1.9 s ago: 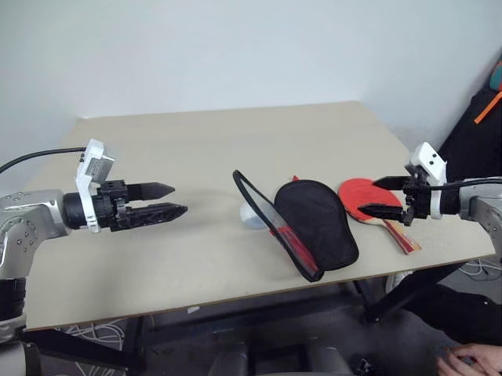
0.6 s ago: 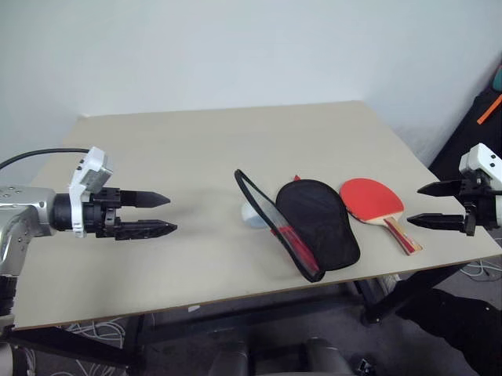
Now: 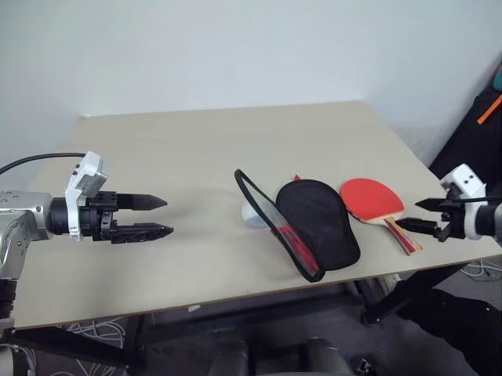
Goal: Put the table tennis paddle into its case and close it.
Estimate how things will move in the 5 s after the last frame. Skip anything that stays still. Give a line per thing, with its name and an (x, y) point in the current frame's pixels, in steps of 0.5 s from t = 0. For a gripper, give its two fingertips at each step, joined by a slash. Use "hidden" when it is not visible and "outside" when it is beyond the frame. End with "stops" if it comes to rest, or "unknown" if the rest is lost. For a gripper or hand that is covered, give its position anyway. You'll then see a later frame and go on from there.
red table tennis paddle: (377, 209) (377, 209) (379, 209) (339, 186) (311, 201) (311, 211) (313, 211) (318, 211) stops
left gripper: (167, 203)/(174, 230) (177, 207)/(184, 233) (180, 207)/(190, 232) (184, 207)/(193, 231) (186, 208)/(196, 232) (186, 208)/(196, 232) (186, 205)/(196, 229) (187, 206)/(197, 229) (190, 204)/(200, 227) (194, 205)/(205, 228) (233, 210)/(241, 227)
right gripper: (414, 204)/(395, 222) (409, 224)/(384, 233) (403, 227)/(390, 233) (362, 208)/(352, 211) (337, 214)/(328, 218) (336, 228)/(325, 237) (336, 230)/(325, 238) (338, 230)/(327, 237) (342, 223)/(323, 235) (369, 191)/(349, 210) (379, 178)/(360, 199)

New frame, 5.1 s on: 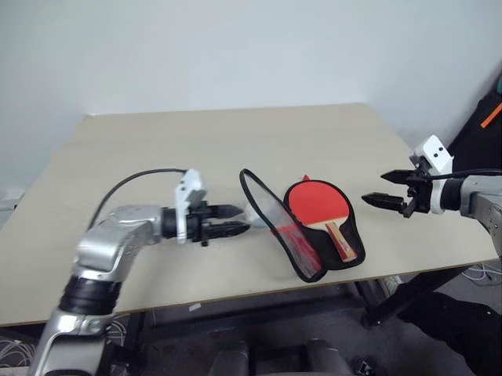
red table tennis paddle: (322, 212) (323, 213) (323, 213) (323, 213) (325, 213) (326, 212) (324, 212) (321, 220) (316, 232) (311, 244) (310, 248)
red and black paddle case: (307, 226) (319, 214) (325, 221) (325, 221) (327, 221) (329, 221) (327, 221) (323, 228) (317, 240) (313, 253) (312, 259)
blue and white plush zipper charm: (260, 215) hidden (263, 215) (263, 215) (265, 215) (264, 215) (261, 215) (257, 219) (253, 226) (244, 237) (243, 239)
left gripper: (243, 211)/(250, 226) (300, 205)/(308, 222) (320, 225)/(328, 240) (317, 257)/(324, 265) (327, 259)/(331, 265) (331, 250)/(336, 255) (328, 247)/(331, 252) (315, 258)/(318, 262) (306, 273)/(309, 278) (299, 289)/(301, 293) (298, 294)/(299, 299)
right gripper: (380, 176)/(361, 197) (404, 160)/(380, 182) (406, 165)/(382, 185) (398, 170)/(374, 189) (393, 171)/(368, 189) (390, 172)/(366, 190) (390, 172)/(366, 190) (384, 176)/(361, 194) (375, 184)/(353, 202) (367, 189)/(346, 208) (361, 188)/(341, 207)

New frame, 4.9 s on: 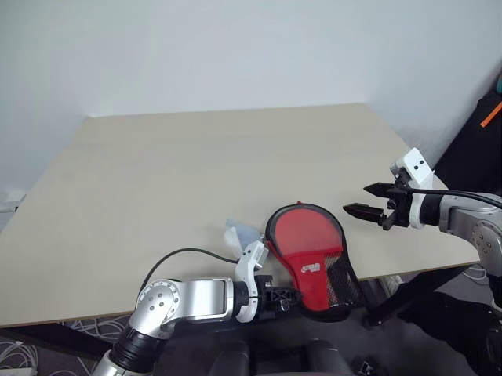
blue and white plush zipper charm: (243, 239) (243, 240) (241, 242) (242, 244) (241, 247) (242, 248) (242, 248) (234, 232) (238, 215) (256, 199) (279, 191)
left gripper: (300, 294)/(301, 298) (291, 294)/(291, 301) (255, 217)/(265, 221) (234, 222)/(247, 231) (225, 237)/(241, 246) (228, 238)/(245, 248) (233, 244)/(239, 248) (223, 222)/(227, 225) (231, 203)/(236, 205) (252, 187)/(256, 190) (278, 181)/(282, 184)
right gripper: (363, 188)/(343, 208) (353, 187)/(332, 207) (316, 200)/(306, 207) (296, 214)/(290, 217) (292, 221)/(286, 224) (289, 222)/(285, 226) stops

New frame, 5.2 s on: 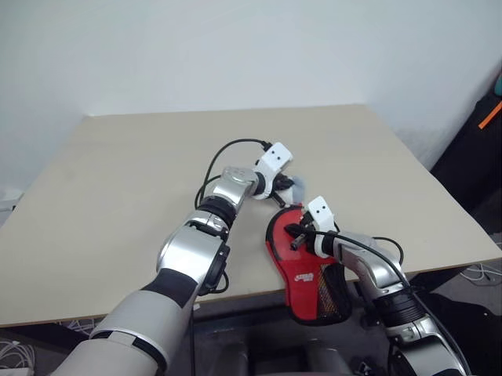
blue and white plush zipper charm: (289, 191) (296, 195) (296, 195) (282, 189) (278, 190) (275, 190) (273, 190) (277, 189) (281, 189) (267, 188) (267, 189)
left gripper: (291, 181)/(294, 184) (300, 185)/(304, 196) (300, 185)/(306, 205) (287, 155)/(300, 169) (272, 187)/(276, 190) (282, 204)/(286, 207) (290, 225)/(293, 228) (290, 229)/(293, 232) (289, 229)/(292, 232) (291, 231)/(294, 234) (286, 233)/(289, 236)
right gripper: (288, 226)/(284, 229) (288, 226)/(283, 229) (287, 226)/(282, 230) (289, 226)/(283, 230) (301, 214)/(288, 226) (294, 187)/(282, 198) (281, 177)/(273, 183) (289, 175)/(283, 185) (310, 171)/(303, 189) (318, 139)/(307, 161) (289, 157)/(277, 172)

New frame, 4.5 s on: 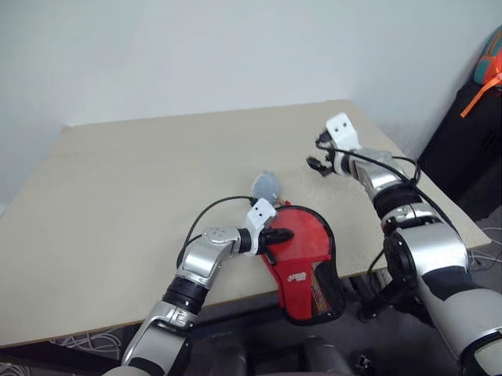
blue and white plush zipper charm: (267, 188) (267, 189) (267, 190) (267, 192) (274, 190) (294, 184) (321, 190) (349, 204) (364, 218) (369, 215) (369, 217)
left gripper: (291, 231)/(294, 234) (286, 233)/(289, 236) (282, 235)/(285, 238) (282, 235)/(285, 239) (284, 237)/(287, 240) (286, 235)/(289, 239) (290, 234)/(293, 238) (294, 234)/(297, 238) stops
right gripper: (318, 139)/(307, 161) (289, 157)/(277, 172) (267, 173)/(253, 184) (267, 181)/(258, 191) (272, 185)/(267, 190) (292, 180)/(287, 184) (322, 185)/(317, 190) (352, 198)/(348, 203) (374, 201)/(368, 206) (400, 159)/(386, 171) (378, 186)/(368, 202)

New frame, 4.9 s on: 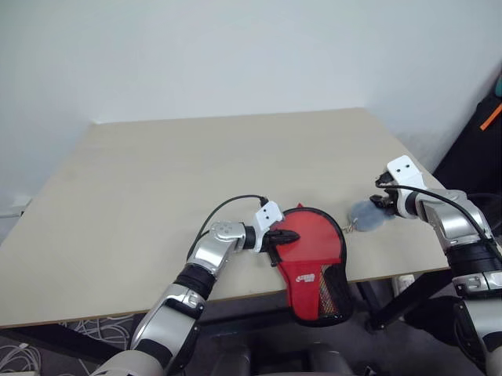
blue and white plush zipper charm: (369, 215) (366, 224) (362, 232) (359, 237) (361, 243) (372, 263) (380, 287) (386, 308) (395, 331) (371, 346) (360, 329)
right gripper: (380, 183)/(369, 198) (373, 199)/(362, 215) (366, 216)/(354, 232) (362, 225)/(350, 239) (365, 240)/(359, 246) (378, 259)/(373, 264) (385, 279)/(381, 290) (393, 300)/(391, 313) (402, 323)/(404, 338) (379, 339)/(384, 355) (363, 313)/(367, 333)

